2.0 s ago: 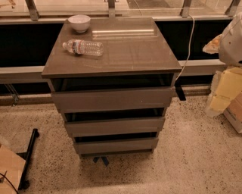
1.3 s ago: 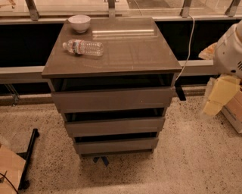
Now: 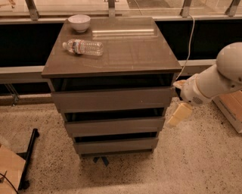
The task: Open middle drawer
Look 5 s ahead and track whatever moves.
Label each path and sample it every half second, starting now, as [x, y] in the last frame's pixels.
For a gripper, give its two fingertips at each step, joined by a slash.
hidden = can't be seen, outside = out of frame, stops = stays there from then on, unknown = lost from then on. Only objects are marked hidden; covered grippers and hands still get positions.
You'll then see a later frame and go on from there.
robot gripper: [174, 84]/[168, 125] [171, 91]/[166, 130] [163, 101]/[157, 138] [156, 112]/[148, 145] [151, 116]/[143, 146] [148, 116]/[140, 143] [146, 115]/[138, 140] [144, 113]/[136, 137] [143, 115]/[134, 138] [143, 117]/[136, 132] [141, 119]/[137, 130]

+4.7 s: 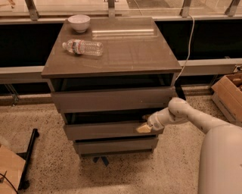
gray wooden drawer: [115, 125] [115, 127] [115, 128] [115, 129] [115, 129] [115, 129] [115, 129] [115, 129] [115, 130] [115, 131] [115, 133]
robot gripper: [143, 117]/[137, 130] [141, 120]/[137, 130] [139, 123]/[137, 130] [137, 125]/[136, 130] [137, 125]/[136, 130] [136, 124]/[134, 134] [140, 123]/[134, 140] [145, 124]/[136, 147] [145, 127]/[137, 146] [145, 128]/[139, 141] [144, 132]/[141, 142]

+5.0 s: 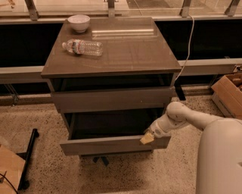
gray wooden drawer: [115, 133] [115, 133] [115, 133] [115, 136] [116, 138] [116, 139] [116, 139] [116, 141] [116, 143] [116, 145] [116, 147]
robot gripper: [144, 132]/[141, 142] [144, 132]/[141, 142] [145, 133]/[142, 142] [146, 136]/[141, 148] [151, 139]/[142, 156] [156, 141]/[144, 162] [154, 140]/[143, 163] [152, 144]/[143, 165] [151, 150]/[147, 165] [151, 155]/[149, 166] [152, 158]/[150, 170]

